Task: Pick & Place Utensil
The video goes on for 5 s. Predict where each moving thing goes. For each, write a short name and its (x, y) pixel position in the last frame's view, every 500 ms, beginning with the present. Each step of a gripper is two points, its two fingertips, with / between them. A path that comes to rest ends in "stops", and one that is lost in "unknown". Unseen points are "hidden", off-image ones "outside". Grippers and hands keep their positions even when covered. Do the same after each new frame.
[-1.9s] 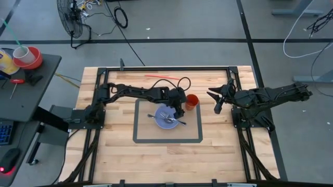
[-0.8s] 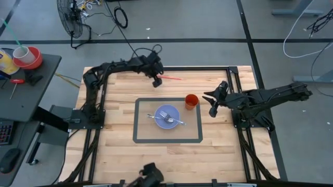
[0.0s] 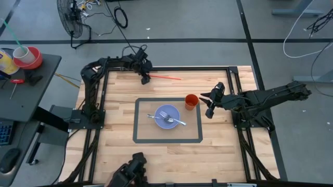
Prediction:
red drinking straw: (163, 77) (162, 77) (161, 77) (160, 77) (166, 80) (172, 83) (177, 88) (180, 95) (183, 101) (184, 102) (183, 99)
robot's left gripper: (150, 73)/(151, 79) (149, 75)/(150, 78) (149, 76)/(149, 77) (148, 81)/(148, 81) (153, 75)/(153, 75) (161, 71)/(161, 71) (168, 83)/(168, 83) (173, 88)/(173, 88) stops
robot's right gripper: (199, 98)/(201, 95) (199, 98)/(200, 94) (198, 97)/(200, 94) (198, 99)/(200, 96) (200, 98)/(201, 94) (193, 91)/(195, 88) (181, 92)/(182, 85) (174, 100)/(174, 95) (173, 96)/(173, 92) stops

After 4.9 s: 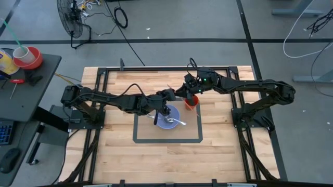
red drinking straw: (183, 100) (184, 92) (185, 85) (187, 88) (184, 92) (182, 95) stops
robot's left gripper: (174, 90)/(174, 90) (169, 83)/(166, 87) (147, 81)/(148, 89) (144, 86)/(146, 90) (144, 87)/(146, 91) (133, 84)/(134, 87) (134, 93)/(135, 96) (132, 97)/(132, 99) (130, 101)/(130, 102) stops
robot's right gripper: (173, 95)/(173, 94) (173, 89)/(173, 88) (179, 76)/(179, 75) (184, 81)/(184, 81) (185, 87)/(186, 83) (193, 88)/(195, 81) (202, 103)/(202, 98) (207, 109)/(207, 107) (212, 109)/(212, 109) (209, 113)/(209, 113) (209, 114)/(209, 113)

